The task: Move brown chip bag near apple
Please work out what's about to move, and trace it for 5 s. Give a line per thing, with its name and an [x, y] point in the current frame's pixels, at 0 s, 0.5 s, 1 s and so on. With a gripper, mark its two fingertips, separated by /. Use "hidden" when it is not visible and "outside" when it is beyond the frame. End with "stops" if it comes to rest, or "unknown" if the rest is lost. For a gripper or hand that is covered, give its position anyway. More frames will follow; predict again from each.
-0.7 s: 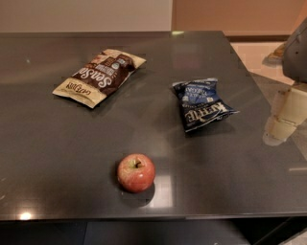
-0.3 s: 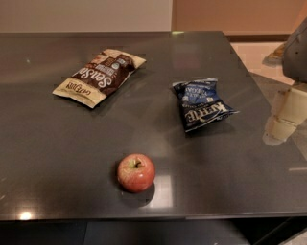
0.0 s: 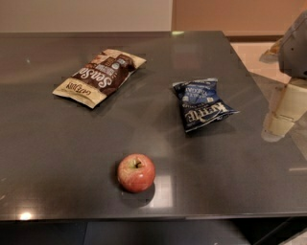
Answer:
robot gripper: [270, 139]/[262, 59] [250, 120]/[240, 48] [230, 104]/[220, 39] [209, 89]/[201, 30] [187, 81]/[182, 28] [167, 78]/[166, 31] [154, 77]/[160, 35] [146, 77]/[157, 37] [143, 77]/[154, 38] [139, 76]/[148, 39] [132, 77]/[141, 42]

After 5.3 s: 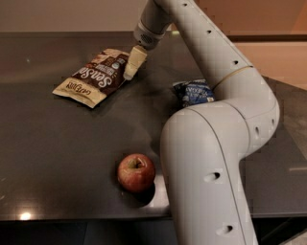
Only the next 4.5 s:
brown chip bag: [99, 78] [99, 78] [98, 78] [96, 76] [94, 74] [92, 78] [89, 92] [88, 108] [89, 122] [97, 127]
robot gripper: [127, 78]/[136, 44] [126, 78]/[132, 52] [124, 77]/[128, 60] [124, 72]/[126, 61] [123, 67]/[125, 61] [119, 67]/[121, 62] [119, 80]/[120, 75] [121, 100]/[122, 94] [126, 121]/[128, 115] [134, 125]/[136, 119]

